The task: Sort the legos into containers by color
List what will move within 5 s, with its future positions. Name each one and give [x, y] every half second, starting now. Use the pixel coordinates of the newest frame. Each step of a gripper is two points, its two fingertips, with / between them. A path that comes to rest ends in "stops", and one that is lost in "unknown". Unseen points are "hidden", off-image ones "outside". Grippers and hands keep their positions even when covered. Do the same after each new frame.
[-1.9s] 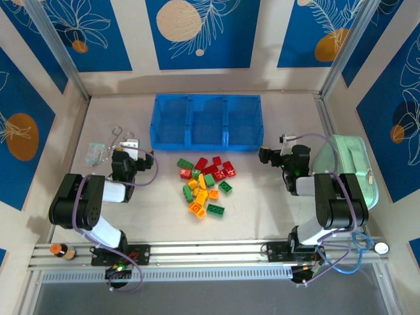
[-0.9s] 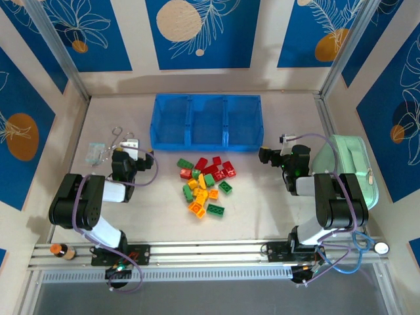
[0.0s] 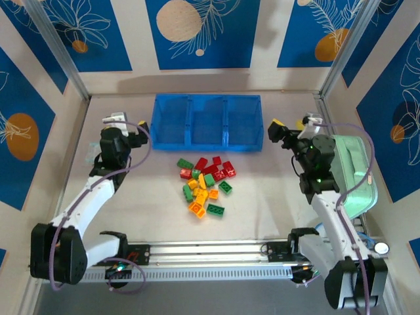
long green lego brick: [188, 193] [188, 193] [188, 193] [188, 193] [188, 195] [186, 197] hidden hidden [205, 127] [202, 133] [202, 134]
robot's left gripper: [117, 127]/[141, 124] [151, 155]/[173, 156] [175, 171]/[195, 175] [178, 182]/[196, 184] [178, 189]/[190, 190] [183, 193]/[189, 193] [185, 174]/[190, 175] [195, 136]/[200, 136] [205, 114]/[209, 114] [202, 116]/[213, 118] [184, 124]/[197, 126]
robot's right gripper: [275, 120]/[297, 122] [254, 154]/[274, 159] [245, 168]/[264, 170] [240, 174]/[259, 175] [240, 174]/[258, 176] [241, 173]/[258, 175] [242, 176]/[258, 178] [240, 175]/[256, 177] [242, 186]/[258, 188] [242, 189]/[258, 191] [241, 179]/[259, 181]

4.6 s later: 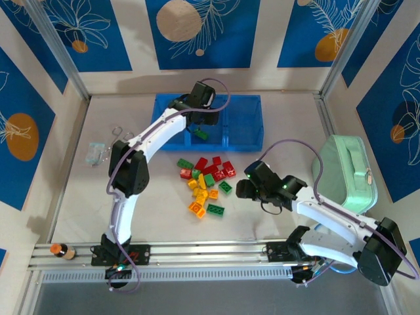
long red lego brick: [229, 169] [229, 169] [229, 169] [229, 169] [232, 167] [236, 156] [240, 147] [244, 139] stops
robot's left gripper: [202, 115]/[213, 117] [177, 139]/[190, 140] [158, 180]/[171, 180] [157, 183]/[169, 183] [155, 183]/[168, 183] [156, 184]/[168, 183] [157, 186]/[170, 186] [163, 182]/[177, 183] [175, 172]/[190, 174] [177, 170]/[191, 171] [179, 171]/[190, 173]
robot's right gripper: [242, 189]/[258, 190] [239, 176]/[256, 177] [227, 168]/[242, 167] [226, 168]/[239, 167] [230, 171]/[236, 171] [239, 146]/[245, 145] [244, 128]/[251, 128] [239, 125]/[253, 124] [240, 156]/[256, 154] [246, 176]/[262, 176] [246, 177]/[261, 177]

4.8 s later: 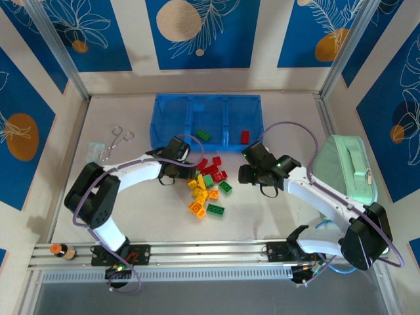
small red lego brick: hidden hidden hidden hidden [198, 131] [220, 123] [237, 123] [241, 134] [243, 141] stops
robot's left gripper: [179, 171]/[191, 172] [179, 171]/[190, 172] [174, 176]/[185, 177] [175, 173]/[183, 174] [181, 156]/[189, 156] [221, 122]/[228, 123] [232, 120]/[243, 124] [224, 128]/[239, 135] [186, 192]/[202, 200] [186, 202]/[202, 210] [190, 202]/[202, 208]
robot's right gripper: [245, 175]/[261, 176] [246, 177]/[262, 178] [247, 177]/[262, 178] [250, 175]/[265, 177] [257, 175]/[272, 178] [260, 183]/[274, 186] [258, 184]/[272, 187] [255, 184]/[271, 187] [246, 184]/[264, 187] stops

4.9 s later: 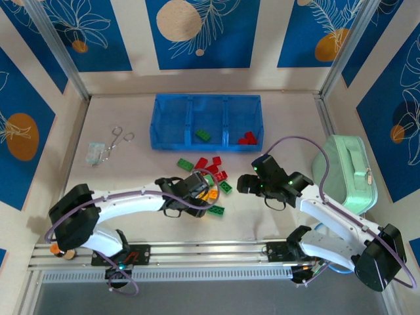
long orange-yellow lego brick: hidden hidden hidden hidden [199, 211] [198, 209] [187, 190] [174, 158] [172, 125] [169, 127] [166, 133]
robot's left gripper: [189, 201]/[202, 208] [188, 204]/[202, 212] [187, 205]/[203, 214] [187, 204]/[202, 217] [189, 207]/[201, 220] [191, 210]/[197, 216] [187, 206]/[193, 211] [170, 166]/[177, 166] [169, 135]/[176, 134] [167, 125]/[180, 123] [155, 147]/[170, 146]
robot's right gripper: [243, 185]/[262, 187] [244, 185]/[263, 188] [244, 186]/[263, 189] [244, 186]/[263, 189] [245, 187]/[264, 190] [246, 188]/[265, 191] [247, 188]/[266, 192] [246, 187]/[264, 191] [244, 189]/[262, 192] [244, 189]/[263, 192] [235, 183]/[254, 183]

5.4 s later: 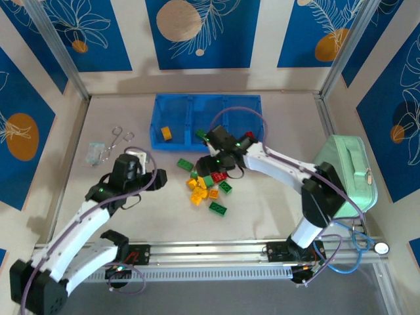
long green lego brick: [185, 164] [185, 164] [185, 164] [185, 164] [185, 162] [184, 158] [194, 142] [204, 129] [205, 133] stops
robot's left gripper: [149, 175]/[164, 174] [144, 181]/[159, 180] [143, 182]/[158, 181] [144, 183]/[158, 182] [144, 183]/[159, 182] [144, 183]/[159, 182] [145, 183]/[159, 182] [146, 183]/[160, 182] [156, 185]/[172, 186] [173, 185]/[188, 188] [183, 182]/[197, 184]
robot's right gripper: [203, 171]/[219, 166] [178, 162]/[191, 154] [178, 164]/[189, 155] [180, 167]/[188, 159] [181, 169]/[189, 161] [183, 168]/[187, 164] [195, 132]/[201, 129] [201, 131]/[209, 128] [200, 131]/[212, 127] [210, 143]/[223, 139] [226, 161]/[240, 159]

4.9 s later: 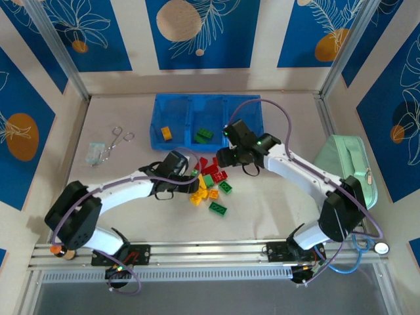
robot's left gripper: [181, 183]/[195, 185] [187, 181]/[200, 182] [188, 180]/[198, 181] [186, 184]/[199, 185] [187, 185]/[197, 186] [185, 184]/[193, 185] [179, 174]/[187, 175] [165, 144]/[172, 143] [161, 127]/[171, 126] [157, 119]/[172, 117] [156, 148]/[171, 148]
robot's right gripper: [223, 159]/[237, 156] [234, 166]/[248, 164] [238, 170]/[251, 169] [239, 171]/[252, 170] [240, 172]/[253, 171] [241, 173]/[254, 173] [242, 174]/[256, 174] [244, 175]/[257, 175] [245, 179]/[259, 179] [241, 182]/[258, 182] [229, 189]/[247, 185]

